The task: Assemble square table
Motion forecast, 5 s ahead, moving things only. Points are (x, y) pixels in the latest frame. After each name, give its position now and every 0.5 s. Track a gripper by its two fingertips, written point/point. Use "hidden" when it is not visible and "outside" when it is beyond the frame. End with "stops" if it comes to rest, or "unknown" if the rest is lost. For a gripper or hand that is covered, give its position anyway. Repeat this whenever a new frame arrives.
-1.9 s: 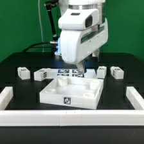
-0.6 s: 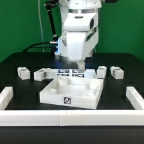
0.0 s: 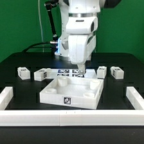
white square tabletop: (73, 92) (73, 92) (72, 93) (76, 94) (83, 95) (90, 97) (99, 99) (105, 100) stops
gripper: (83, 75)/(87, 68) (78, 86)/(82, 79) (78, 85)/(81, 81) (79, 83)/(80, 82) (80, 83)/(80, 83) (98, 89)/(98, 89) (100, 90)/(100, 89) (101, 91)/(101, 91) (101, 93)/(100, 89) (102, 95)/(99, 87) (102, 95)/(99, 87)

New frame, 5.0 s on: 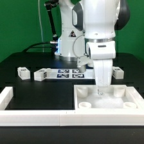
white table leg: (117, 73) (117, 73) (117, 73) (117, 73) (117, 73) (117, 73) (117, 73) (117, 73) (117, 72) (118, 72) (117, 69)
gripper: (102, 95)/(99, 87) (111, 77)/(117, 71) (118, 73)/(131, 69) (123, 72)/(141, 70) (120, 71)/(137, 70) (119, 73)/(135, 72) (114, 74)/(131, 73) (111, 71)/(127, 71) (113, 71)/(123, 71) (115, 71)/(122, 71) (113, 62)/(121, 62)

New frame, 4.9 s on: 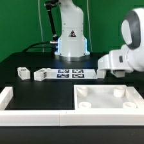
white table leg: (118, 71) (114, 58) (110, 51) (109, 52) (115, 57) (124, 63) (130, 71) (131, 80) (132, 88) (132, 91) (132, 93)
gripper: (115, 66)/(122, 66) (108, 51)/(116, 50) (106, 51)/(114, 50) (102, 49)/(111, 48) (111, 54)/(120, 54) (122, 59)/(132, 59) (120, 72)/(130, 71) (121, 81)/(131, 80) (126, 85)/(136, 84) (125, 89)/(135, 88) (123, 90)/(136, 89)

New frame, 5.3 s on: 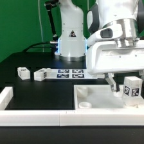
gripper: (119, 91)/(140, 88) (118, 91)/(141, 88) (117, 86)/(140, 83) (117, 91)/(141, 87) (124, 89)/(136, 89) (126, 88)/(138, 90) (127, 88)/(136, 92) (127, 88)/(138, 93) (122, 88)/outside (120, 91)/outside (126, 90)/(139, 90)

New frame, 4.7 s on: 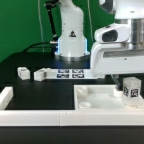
gripper: (121, 90)/outside (126, 90)/(138, 91) (124, 89)/(132, 93) (122, 87)/(134, 95) (118, 88)/(143, 93) (118, 91)/outside (125, 90)/(138, 90) (126, 89)/(134, 93) (127, 88)/(132, 92) (127, 87)/outside (117, 90)/outside

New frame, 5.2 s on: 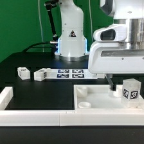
gripper: (116, 90)/(143, 90) (124, 90)/(137, 91) (125, 89)/(136, 92) (128, 89)/(134, 93) (129, 89)/(131, 93) (130, 88)/(128, 93) (131, 87)/(128, 96) (137, 64)/(135, 70) (137, 65)/(135, 72) (127, 63)/(131, 68) (120, 64)/(133, 68)

